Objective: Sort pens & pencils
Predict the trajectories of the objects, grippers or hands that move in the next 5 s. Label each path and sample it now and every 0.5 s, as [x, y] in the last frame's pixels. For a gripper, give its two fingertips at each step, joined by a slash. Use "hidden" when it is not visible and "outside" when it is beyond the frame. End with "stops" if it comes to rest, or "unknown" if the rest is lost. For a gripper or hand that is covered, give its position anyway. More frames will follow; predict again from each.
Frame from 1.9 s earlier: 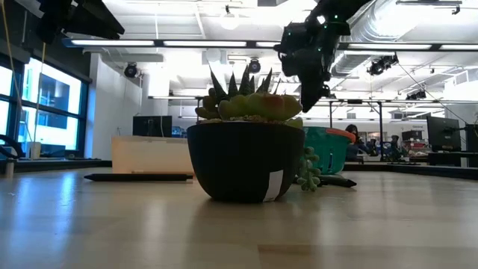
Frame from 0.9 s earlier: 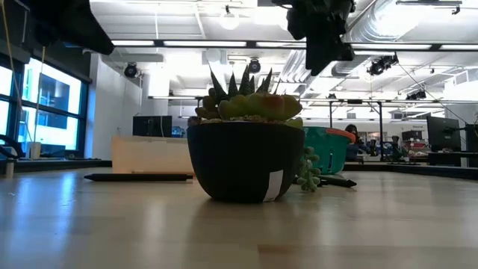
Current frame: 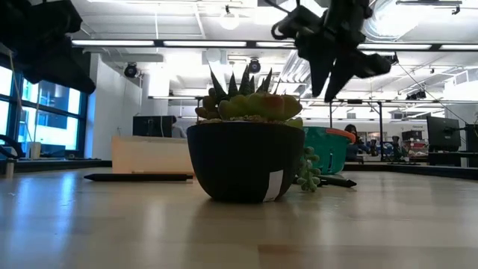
black pen: [326, 180] [326, 180] [326, 180] [326, 180] [326, 180] [326, 180] [326, 180] [326, 180] [331, 180] [339, 181] [339, 181]
robot's left gripper: [93, 82]/[95, 79] [97, 72]/[99, 69] [99, 70]/[101, 67] [99, 70]/[101, 67] [100, 69]/[102, 65] stops
robot's right gripper: [318, 98]/[327, 102] [323, 117]/[333, 121] [322, 136]/[332, 141] [320, 151]/[331, 156] [313, 161]/[323, 165] [317, 165]/[326, 168] [320, 173]/[331, 176] [320, 180]/[331, 183] [332, 184]/[343, 186] [338, 185]/[348, 187] [342, 190]/[350, 191]

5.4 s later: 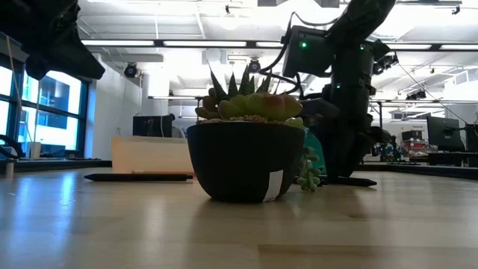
black pen: [339, 181] [342, 176] [346, 171] [349, 165] [344, 138] [338, 111] [330, 95] [327, 93] [327, 98] [324, 102] [317, 111]
robot's left gripper: [102, 66]/[105, 62] [103, 65]/[106, 61] [103, 64]/[106, 61] [103, 64]/[106, 60] [104, 63]/[107, 59] [106, 60]/[109, 56] [107, 59]/[110, 54] [109, 55]/[113, 50] [111, 50]/[115, 45] stops
robot's right gripper: [344, 191]/[352, 191] [349, 190]/[350, 190] [352, 179]/[352, 179] [350, 167]/[350, 167] [345, 144]/[345, 144] [336, 112]/[336, 112] [329, 94]/[329, 94] [328, 94]/[328, 94] [329, 102]/[329, 102] [327, 105]/[327, 105] [319, 113]/[319, 113]

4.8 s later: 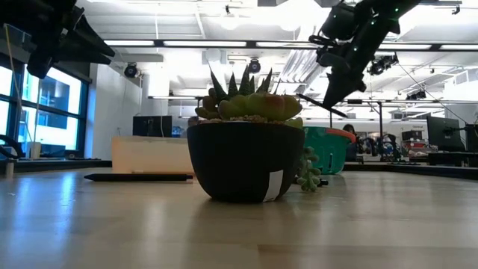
black pen: [323, 105] [308, 120] [309, 134] [312, 136] [311, 141] [311, 147] [314, 159] stops
robot's right gripper: [325, 108]/[325, 108] [310, 121]/[310, 121] [310, 136]/[310, 136] [314, 137]/[314, 137] [311, 142]/[311, 142] [310, 142]/[311, 142] [305, 135]/[306, 135] [300, 108]/[301, 109] [301, 93]/[301, 95] [303, 84]/[303, 87] [300, 76]/[304, 79]

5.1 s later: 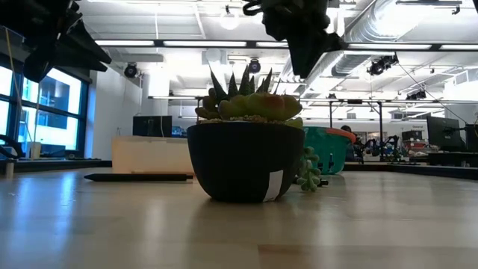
robot's right gripper: [300, 75]/[305, 78] [305, 84]/[313, 86] [283, 118]/[293, 122] [272, 127]/[287, 133] [267, 138]/[281, 144] [267, 148]/[282, 154] [269, 160]/[284, 164] [271, 167]/[286, 170] [275, 176]/[290, 179] [278, 179]/[292, 181] [288, 181]/[295, 182]

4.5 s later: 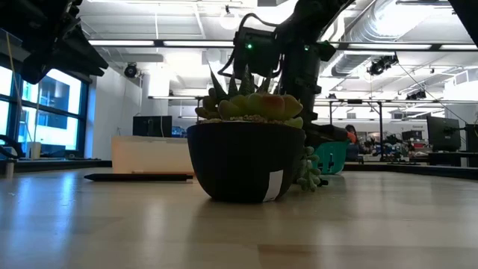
black click pen: [299, 180] [302, 180] [305, 180] [309, 180] [310, 180] [312, 180] [314, 180] [316, 176] [315, 170] [307, 146] [302, 132]
robot's right gripper: [278, 179]/[292, 181] [288, 181]/[295, 182] [299, 184]/[306, 184] [307, 184]/[313, 184] [304, 184]/[311, 184] [308, 184]/[309, 184] [307, 181]/[308, 181] [309, 175]/[309, 175] [306, 171]/[307, 171] [299, 147]/[299, 147] [296, 128]/[296, 128]

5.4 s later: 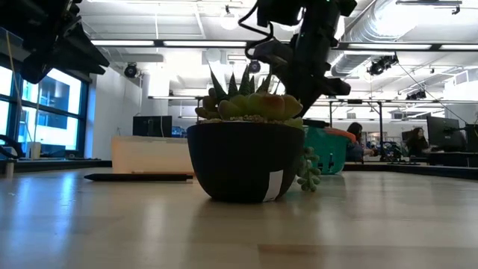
black click pen: [298, 121] [291, 103] [289, 77] [299, 88] [305, 98] [305, 107] [305, 117] [306, 135] hidden hidden hidden
robot's left gripper: [106, 61]/[109, 55] [107, 60]/[110, 54] [108, 57]/[112, 51] [109, 55]/[113, 49] [110, 53]/[113, 47] stops
robot's right gripper: [293, 122]/[293, 122] [286, 104]/[286, 104] [285, 78]/[285, 78] [296, 87]/[296, 87] [304, 98]/[304, 98] [305, 101]/[305, 101] [302, 115]/[302, 115] [300, 141]/[300, 141] [304, 152]/[304, 152] [305, 153]/[305, 153] [301, 143]/[301, 143]

